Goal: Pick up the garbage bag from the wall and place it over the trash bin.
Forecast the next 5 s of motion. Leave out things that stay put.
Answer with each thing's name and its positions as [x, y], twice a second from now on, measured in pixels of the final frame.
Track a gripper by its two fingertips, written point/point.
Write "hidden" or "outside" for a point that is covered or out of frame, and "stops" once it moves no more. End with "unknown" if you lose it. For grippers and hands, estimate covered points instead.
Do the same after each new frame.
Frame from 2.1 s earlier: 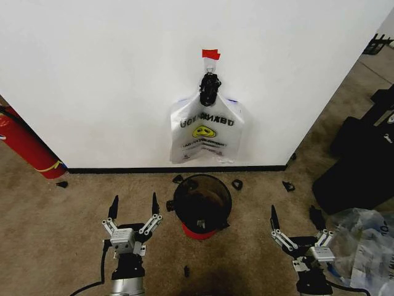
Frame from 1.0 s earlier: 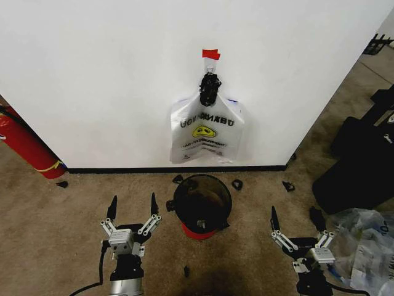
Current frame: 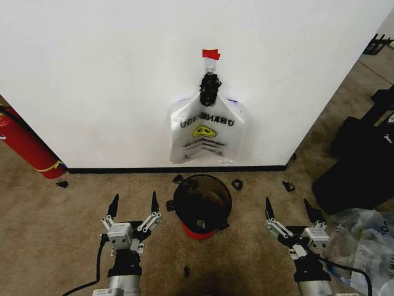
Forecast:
robot's left gripper: [119, 195]/[153, 192] [120, 195]/[154, 192] [121, 196]/[155, 193] [120, 197]/[154, 195] [119, 200]/[154, 198] [112, 208]/[149, 204] stops
robot's right gripper: [302, 201]/[269, 200] [298, 199]/[267, 199] [295, 199]/[265, 199] [276, 192]/[254, 194] [262, 168]/[248, 168] [250, 145]/[241, 142] [233, 129]/[226, 123] [218, 114]/[211, 106] [211, 106]/[205, 99] [209, 100]/[206, 97] [211, 97]/[211, 97]

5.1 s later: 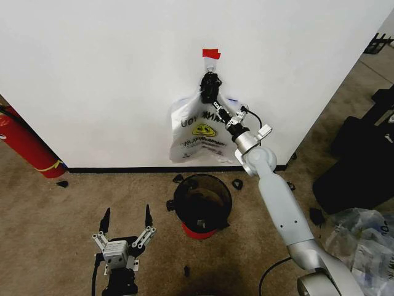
translucent plastic bag with blue handles: [206, 127] [207, 128] [207, 129] [210, 128] [217, 127] [222, 131] [224, 138] [223, 145] [221, 148] [223, 148] [223, 151]
robot's left gripper: [110, 209]/[146, 205] [111, 208]/[147, 204] [111, 206]/[147, 202] [113, 205]/[148, 201] [113, 204]/[148, 201] [115, 203]/[151, 200] [117, 202]/[152, 200] stops
robot's right gripper: [211, 97]/[211, 97] [213, 106]/[213, 106] [217, 119]/[217, 119] [224, 134]/[224, 134] [229, 145]/[229, 145] [235, 161]/[235, 161] [239, 177]/[238, 177] [239, 192]/[239, 192] [237, 211]/[237, 211] [240, 220]/[240, 221] [245, 227]/[245, 227]

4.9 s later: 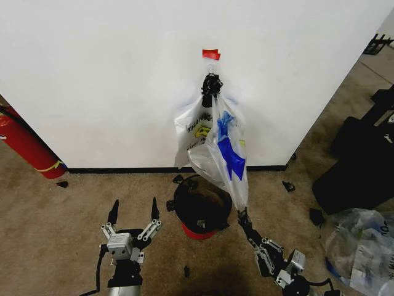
translucent plastic bag with blue handles: [223, 153] [223, 145] [222, 139] [222, 139] [224, 141] [224, 143] [225, 143] [226, 142] [225, 142] [222, 143] [215, 144]
robot's left gripper: [118, 201]/[153, 198] [123, 196]/[157, 195] [150, 174]/[181, 182] [182, 145]/[209, 159] [203, 136]/[226, 151] [211, 131]/[232, 145] [213, 130]/[233, 144] [226, 135]/[238, 143] [229, 137]/[229, 138] [221, 132]/[222, 133] [222, 137]/[222, 137]
robot's right gripper: [245, 228]/[245, 228] [247, 199]/[247, 200] [245, 184]/[245, 184] [244, 185]/[244, 185] [251, 186]/[251, 186] [253, 185]/[253, 185] [256, 185]/[256, 185] [259, 184]/[259, 184] [261, 182]/[260, 182] [263, 182]/[263, 182] [268, 182]/[255, 187]

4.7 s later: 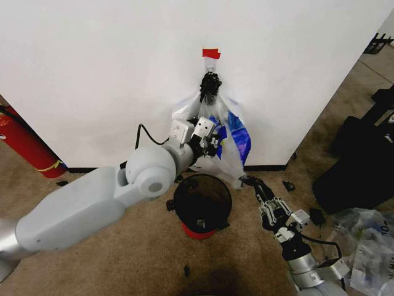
translucent plastic bag with blue handles: [221, 144] [212, 144] [212, 145] [213, 145] [217, 144] [221, 144] [223, 144] [218, 150] [214, 157] [208, 167] [202, 171]
robot's left gripper: [220, 136]/[220, 136] [222, 137]/[222, 137] [222, 136]/[222, 136] [222, 134]/[222, 134] [222, 134]/[222, 134] [220, 134]/[220, 135] [206, 143]/[206, 143] [190, 162]/[190, 162] [185, 167]/[185, 167] [177, 175]/[177, 175] [160, 165]/[160, 165]
robot's right gripper: [260, 184]/[256, 186] [275, 174]/[257, 179] [272, 152]/[251, 158] [246, 142]/[227, 150] [237, 141]/[227, 145] [237, 142]/[237, 142] [249, 145]/[249, 145] [249, 161]/[249, 161] [251, 167]/[251, 167] [246, 179]/[245, 179] [241, 172]/[241, 172]

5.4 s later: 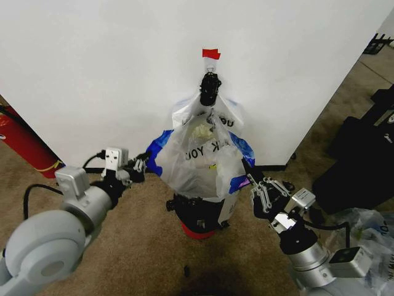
translucent plastic bag with blue handles: [203, 165] [207, 176] [206, 172] [203, 182] [202, 191] [201, 194] [201, 196] [202, 200] [203, 204] [204, 208] [205, 213]
robot's left gripper: [150, 153]/[150, 153] [160, 155]/[160, 155] [170, 141]/[170, 141] [167, 166]/[167, 166] [167, 187]/[168, 187] [165, 197]/[165, 197] [161, 204]/[161, 204] [158, 211]/[158, 211] [159, 215]/[159, 215] [161, 223]/[161, 223] [159, 226]/[160, 226]
robot's right gripper: [245, 163]/[245, 163] [247, 161]/[247, 161] [246, 163]/[246, 163] [239, 178]/[239, 178] [237, 192]/[237, 192] [239, 199]/[239, 199] [239, 206]/[239, 206] [240, 209]/[240, 209] [240, 213]/[240, 213] [243, 220]/[243, 220] [243, 219]/[243, 219]

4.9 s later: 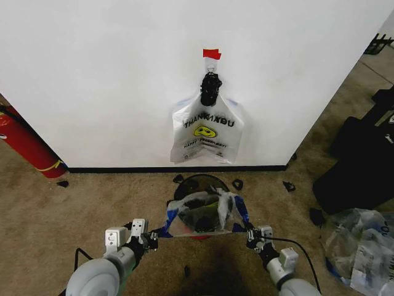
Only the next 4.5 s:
robot's left gripper: [160, 229]/[160, 229] [165, 220]/[165, 220] [169, 214]/[169, 214] [165, 219]/[169, 219] [156, 232]/[175, 235] [150, 208]/[176, 211] [157, 175]/[183, 182] [169, 167]/[190, 177] [186, 165]/[203, 175] [195, 171]/[207, 183]
robot's right gripper: [244, 221]/[244, 221] [243, 214]/[243, 214] [240, 206]/[240, 206] [246, 208]/[243, 208] [262, 209]/[246, 213] [287, 206]/[261, 209] [304, 216]/[271, 217] [323, 224]/[285, 219] [333, 226]/[293, 219] [339, 224]/[298, 217]

